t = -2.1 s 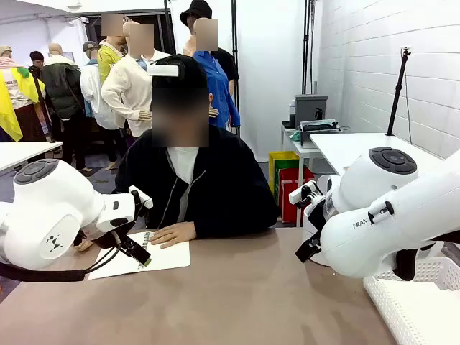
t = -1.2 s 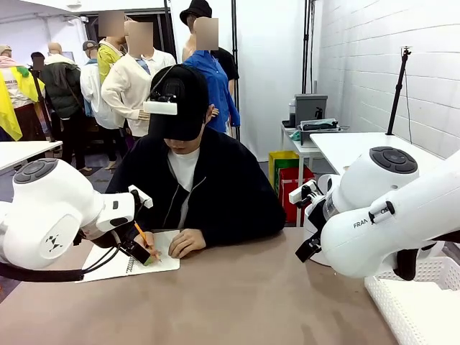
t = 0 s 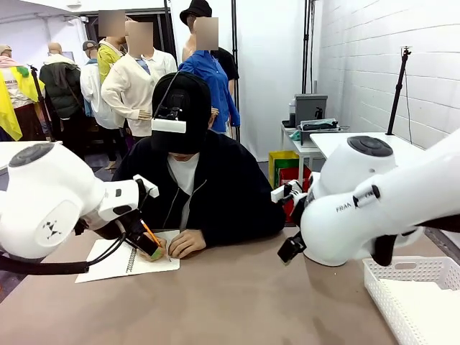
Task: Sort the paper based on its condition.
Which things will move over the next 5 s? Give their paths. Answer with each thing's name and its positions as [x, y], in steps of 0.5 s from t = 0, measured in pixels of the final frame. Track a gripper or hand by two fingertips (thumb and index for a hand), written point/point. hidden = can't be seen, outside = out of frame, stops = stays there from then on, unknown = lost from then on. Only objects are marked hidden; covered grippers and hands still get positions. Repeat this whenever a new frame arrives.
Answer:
orange pencil: [155, 241] [155, 241] [155, 239] [155, 235] [155, 230] [152, 230] [152, 229] [153, 231] [152, 234] [139, 234] [125, 234]
hand on the left: [165, 250]/[162, 256] [164, 250]/[162, 255] [162, 249]/[160, 254] [163, 244]/[161, 249] [163, 239]/[161, 244] [159, 239]/[156, 245] [158, 237]/[155, 243] [159, 241]/[157, 247] [157, 244]/[155, 250] [142, 244]/[138, 251] [127, 245]/[121, 253]
robot's left gripper: [159, 259]/[137, 244] [160, 237]/[138, 223] [136, 187]/[115, 174] [106, 163]/[87, 151] [98, 158]/[77, 145] [98, 158]/[77, 146] [106, 156]/[83, 144] [107, 160]/[81, 147] [101, 158]/[74, 145] stops
robot's right gripper: [310, 247]/[285, 263] [295, 212]/[268, 225] [299, 161]/[270, 170] [311, 144]/[282, 153] [315, 141]/[287, 150] [315, 141]/[287, 150] [317, 140]/[287, 148] [324, 139]/[292, 144] stops

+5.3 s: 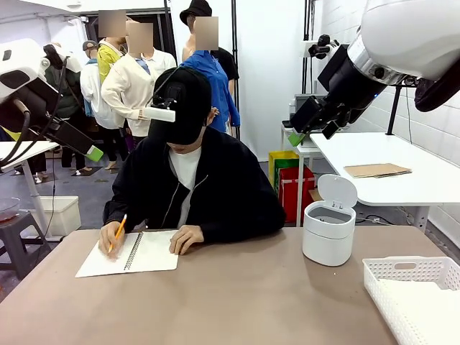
white sheet of notebook paper: [155, 251] [156, 252] [157, 252] [158, 252] [159, 249] [161, 248] [169, 248] [183, 247] [187, 243] [206, 240] [224, 236]
open spiral notebook: [132, 253] [134, 254] [136, 254] [137, 254] [137, 254] [138, 255] [138, 257] [138, 257] [139, 256] [144, 254] [149, 251]
orange pencil: [117, 234] [119, 242] [122, 250] [124, 256] [124, 256] [124, 256] [124, 256] [124, 256] [124, 256] [127, 254] [130, 253]
hand on the left: [118, 245]/[111, 254] [123, 248]/[115, 260] [128, 252]/[118, 266] [132, 254]/[121, 271] [132, 254]/[121, 271] [132, 255]/[120, 271] [132, 255]/[119, 271] [132, 252]/[119, 268] [131, 241]/[123, 254] [130, 241]/[126, 252] [128, 240]/[129, 249]
hand on the right: [174, 239]/[170, 252] [165, 243]/[159, 256] [156, 247]/[148, 259] [151, 250]/[144, 261] [165, 246]/[167, 253] [176, 240]/[183, 245] [185, 233]/[193, 239] [196, 230]/[203, 235] [197, 228]/[205, 235] [213, 230]/[219, 236] [229, 231]/[233, 238]
robot's right gripper: [324, 137]/[293, 143] [325, 137]/[293, 143] [325, 138]/[294, 144] [317, 145]/[288, 152] stops

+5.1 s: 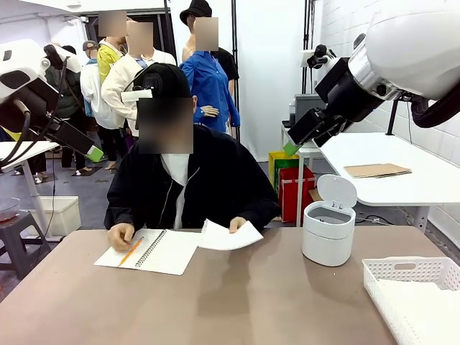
white sheet of notebook paper: [228, 236] [229, 238] [226, 237] [226, 237] [226, 240] [226, 244] [226, 245] [228, 243] stops
open spiral notebook: [149, 251] [149, 251] [149, 251] [149, 251] [144, 252] [138, 253] [134, 254] stops
orange pencil: [131, 252] [131, 252] [131, 252] [129, 228] [134, 230] [139, 233] [133, 216] [132, 231] [107, 242] [102, 244] [102, 245]
hand on the left: [128, 240]/[129, 249] [122, 248]/[119, 256] [129, 244]/[122, 254] [132, 229]/[128, 234] [138, 232]/[132, 239] [144, 234]/[137, 245] [142, 223]/[138, 230] [140, 239]/[134, 242] [107, 239]/[102, 251] [99, 238]/[96, 253] [99, 238]/[96, 254]
robot's right gripper: [316, 145]/[288, 152] [316, 145]/[288, 152] [316, 145]/[288, 152] [317, 155]/[288, 160] [308, 207]/[276, 199] [295, 234]/[263, 214] [268, 254]/[241, 227] [258, 263]/[232, 236] [257, 263]/[232, 236] [252, 265]/[230, 237] [251, 258]/[232, 229]

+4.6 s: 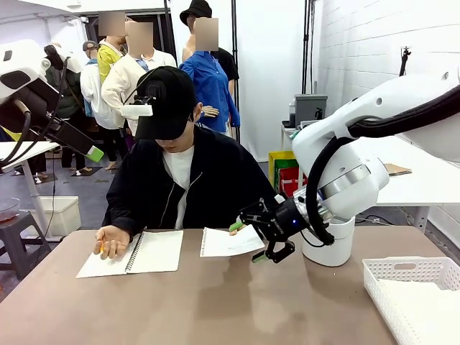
white sheet of notebook paper: [230, 241] [231, 242] [231, 243] [231, 242] [231, 241] [239, 224] [280, 205] [334, 187] [410, 210] [431, 233] [434, 251]
orange pencil: [102, 244] [102, 245] [103, 246] [103, 246] [103, 246] [103, 246] [106, 239] [147, 238] [155, 237] [148, 235] [149, 230]
hand on the left: [99, 238]/[96, 253] [99, 238]/[96, 254] [99, 238]/[97, 254] [99, 239]/[97, 254] [99, 239]/[97, 254] [99, 239]/[97, 254] [97, 234]/[99, 244] [155, 247]/[159, 252] [163, 245]/[162, 250] [155, 243]/[153, 249] [156, 239]/[154, 245]
hand on the right: [231, 234]/[236, 243] [231, 234]/[236, 243] [232, 234]/[236, 243] [232, 234]/[236, 243] [232, 234]/[236, 244] [231, 231]/[229, 240] [203, 243]/[196, 249] [178, 249]/[173, 264] [178, 250]/[173, 264] [175, 253]/[173, 264] [174, 254]/[172, 264]
robot's right gripper: [251, 262]/[230, 233] [251, 258]/[232, 229] [245, 253]/[234, 237] [239, 245]/[238, 244] [238, 242]/[238, 242] [241, 224]/[241, 223] [279, 199]/[278, 198] [332, 175]/[332, 175] [406, 202]/[406, 202] [447, 226]/[447, 226] [436, 245]/[436, 245]

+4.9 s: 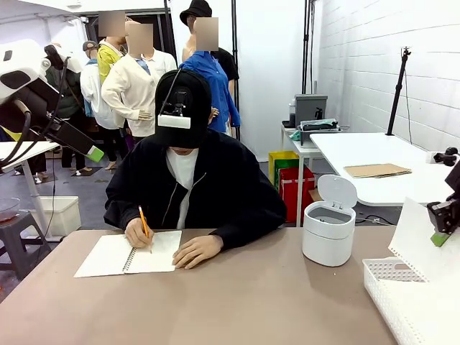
white sheet of notebook paper: [438, 249] [422, 256] [415, 259] [423, 263] [429, 270] [431, 286] [428, 295] [426, 294] [428, 295] [432, 308] [433, 313]
orange pencil: [145, 229] [158, 235] [160, 236] [161, 233] [155, 227] [147, 226] [151, 231] [145, 226] [142, 231] [141, 234] [136, 237]
hand on the left: [152, 237]/[149, 244] [165, 243]/[163, 249] [166, 244]/[165, 250] [167, 241]/[165, 246] [161, 234]/[159, 240] [154, 234]/[152, 239] [157, 239]/[155, 244] [151, 234]/[149, 240] [148, 239]/[147, 244] [147, 242]/[145, 248] [142, 246]/[139, 252]
robot's right gripper: [439, 244]/[439, 244] [419, 251]/[418, 251] [413, 251]/[412, 251] [418, 257]/[418, 257] [434, 256]/[433, 256] [432, 280]/[431, 280] [424, 290]/[424, 290] [429, 290]/[421, 289] outside/[432, 284] outside/[436, 263] outside/[434, 252]

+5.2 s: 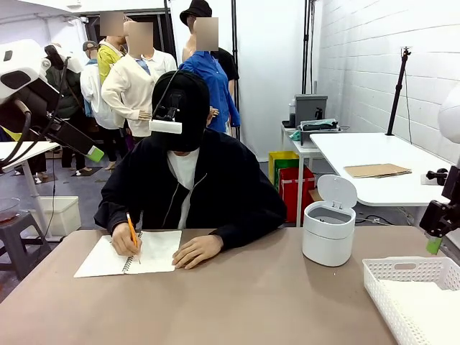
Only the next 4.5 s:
orange pencil: [134, 238] [137, 233] [130, 235] [122, 240] [117, 245] [121, 247] [124, 247] stops
hand on the left: [139, 247]/[137, 254] [141, 241]/[139, 247] [134, 244]/[131, 250] [125, 248]/[121, 255] [119, 252]/[115, 260] [123, 254]/[117, 264] [125, 256]/[118, 268] stops
hand on the right: [174, 254]/[172, 264] [174, 254]/[172, 264] [174, 255]/[172, 264] [173, 255]/[172, 264] [173, 255]/[172, 264] [159, 256]/[160, 268] [141, 257]/[145, 274] [140, 259]/[141, 272] [143, 259]/[139, 268] [145, 255]/[141, 264]
robot's right gripper: outside/[431, 252] [393, 217]/[368, 218] [332, 177]/[317, 185] [285, 149]/[271, 156] [267, 145]/[252, 153] [263, 141]/[248, 149] [263, 141]/[248, 149] [263, 141]/[248, 149] [258, 139]/[240, 146] [259, 138]/[241, 147]

